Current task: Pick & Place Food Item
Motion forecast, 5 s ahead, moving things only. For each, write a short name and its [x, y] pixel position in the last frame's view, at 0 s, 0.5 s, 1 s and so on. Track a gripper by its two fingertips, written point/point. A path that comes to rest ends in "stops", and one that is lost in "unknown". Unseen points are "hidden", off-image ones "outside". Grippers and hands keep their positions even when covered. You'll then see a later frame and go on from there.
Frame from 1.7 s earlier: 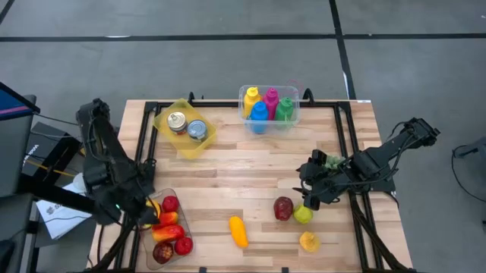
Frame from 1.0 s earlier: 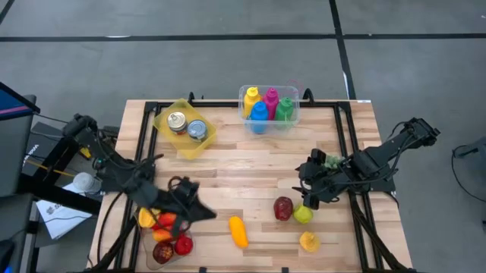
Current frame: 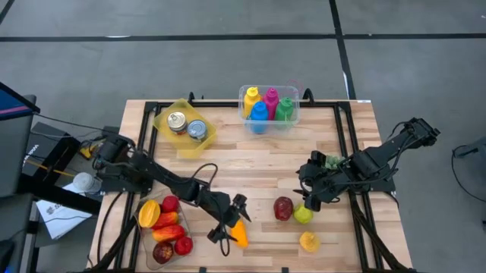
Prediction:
orange mango: [238, 231] [238, 231] [238, 231] [246, 218] [203, 212] [169, 216] [162, 218] [161, 217] [161, 212] stops
robot's left gripper: [250, 223]/[238, 241] [251, 228]/[239, 243] [245, 230]/[234, 241] [252, 215]/[247, 228] [211, 208]/[209, 220] [165, 220]/[170, 229] [159, 221]/[171, 222] [160, 220]/[171, 221] [152, 206]/[164, 209] [160, 213]/[173, 214] [162, 211]/[175, 212]

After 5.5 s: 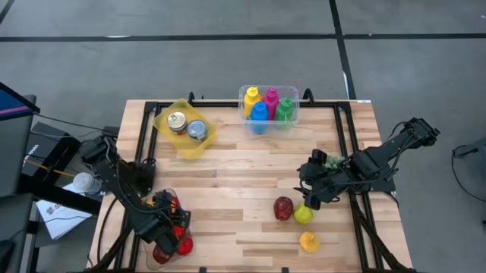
orange mango: [163, 210] [167, 212] [169, 212] [174, 216] [175, 217] [176, 218] [177, 221] stops
robot's left gripper: [164, 214]/[176, 215] [166, 211]/[178, 212] [164, 210]/[176, 212] [162, 212]/[182, 215] [159, 209]/[177, 212] [165, 200]/[165, 201] [172, 211]/[172, 211] [184, 219]/[185, 219] [211, 183]/[212, 184] [214, 181]/[216, 183] [214, 181]/[216, 183]
robot's right gripper: [294, 188]/[297, 171] [294, 188]/[297, 171] [294, 188]/[297, 171] [294, 188]/[297, 171] [293, 189]/[296, 172] [290, 192]/[293, 175] [291, 192]/[294, 176] [293, 196]/[295, 180] [304, 218]/[303, 201] [314, 245]/[309, 227] [314, 243]/[311, 233]

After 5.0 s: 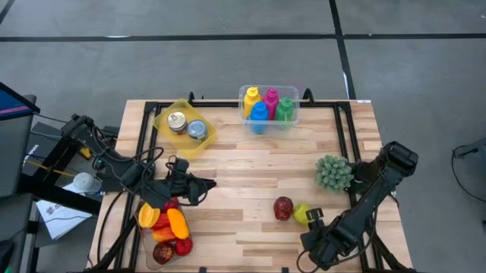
yellow pear: hidden [307, 238] [282, 225] [264, 210] [258, 201] [257, 199] [257, 199] [256, 195] [257, 195] [257, 195] [237, 192]
robot's left gripper: [214, 181]/[216, 183] [214, 181]/[216, 183] [217, 186]/[219, 193] [231, 183]/[237, 200] [235, 170]/[243, 185] [240, 178]/[244, 195] [248, 173]/[247, 192] [252, 176]/[250, 195] [260, 186]/[256, 205] [259, 188]/[256, 204] [255, 184]/[252, 200]
robot's right gripper: [314, 243]/[311, 233] [309, 237]/[309, 236] [290, 225]/[290, 224] [271, 202]/[271, 202] [267, 195]/[267, 194] [267, 195]/[267, 194] [267, 195]/[267, 194] [266, 191]/[266, 191] [265, 190]/[265, 189] [265, 189]/[265, 189] [266, 191]/[265, 183]

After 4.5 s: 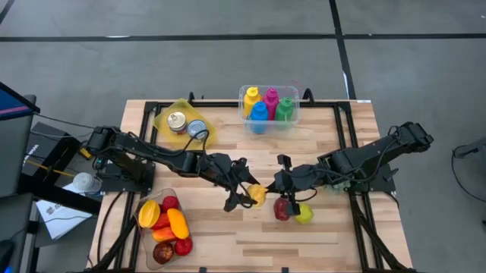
yellow pear: [257, 195] [236, 192] [197, 197] [165, 201] stops
green apple: [303, 214] [303, 214] [303, 214] [303, 214] [303, 214] [303, 214] [303, 214] [303, 214] [304, 215] [313, 224] [313, 224]
robot's left gripper: [259, 188]/[256, 204] [253, 183]/[251, 199] [191, 194]/[193, 208] [160, 192]/[166, 206] [159, 195]/[165, 209] [156, 195]/[165, 210] [160, 200]/[170, 213] [175, 207]/[183, 217] [186, 196]/[194, 204] [188, 193]/[196, 201] [190, 189]/[198, 196]
robot's right gripper: [265, 189]/[265, 189] [266, 192]/[265, 182] [274, 197]/[272, 178] [274, 195]/[272, 176] [274, 196]/[273, 178] [274, 196]/[273, 178] [280, 199]/[280, 182] [287, 208]/[288, 192] [290, 225]/[277, 206] [291, 220]/[279, 203] [297, 208]/[290, 194]

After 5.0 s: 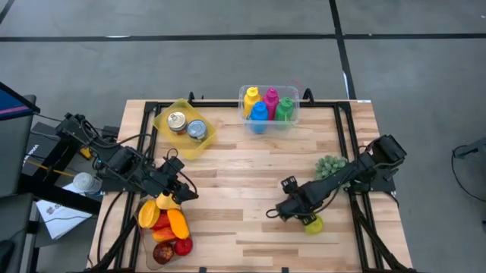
dark red apple: hidden [273, 196] [271, 180] [268, 168] [267, 166] stops
robot's left gripper: [190, 189]/[198, 196] [193, 181]/[202, 188] [222, 164]/[229, 164] [248, 165]/[254, 163] [256, 160]/[260, 163] [256, 158]/[260, 171] [257, 155]/[261, 164] [257, 158]/[261, 162] stops
robot's right gripper: [296, 209]/[289, 194] [281, 212]/[276, 198] [267, 185]/[265, 167] [261, 177]/[261, 159] [261, 174]/[261, 156] [259, 172]/[260, 154] [259, 172]/[259, 154] [258, 170]/[258, 152] [258, 169]/[258, 150] stops

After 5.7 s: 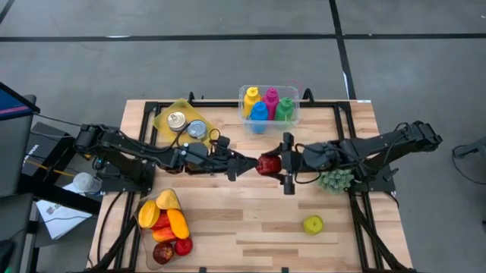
dark red apple: [269, 165] [270, 161] [271, 157] [269, 156] [264, 158] [263, 158] [263, 158] [256, 163] [221, 187] [185, 211] [156, 231]
robot's left gripper: [257, 162]/[258, 165] [257, 170]/[257, 184] [254, 150]/[259, 169] [255, 149]/[259, 169] [261, 153]/[263, 173] [262, 152]/[264, 171] [262, 154]/[264, 169] [259, 154]/[261, 168] [217, 191]/[217, 202] [163, 233]/[168, 242] [142, 232]/[151, 241]
robot's right gripper: [261, 170]/[262, 154] [266, 162]/[267, 145] [271, 158]/[272, 141] [261, 163]/[262, 146] [255, 167]/[255, 150] [258, 167]/[258, 150] [260, 169]/[259, 148] [277, 162]/[276, 135] [300, 159]/[299, 134] [290, 166]/[290, 142] [286, 169]/[286, 145]

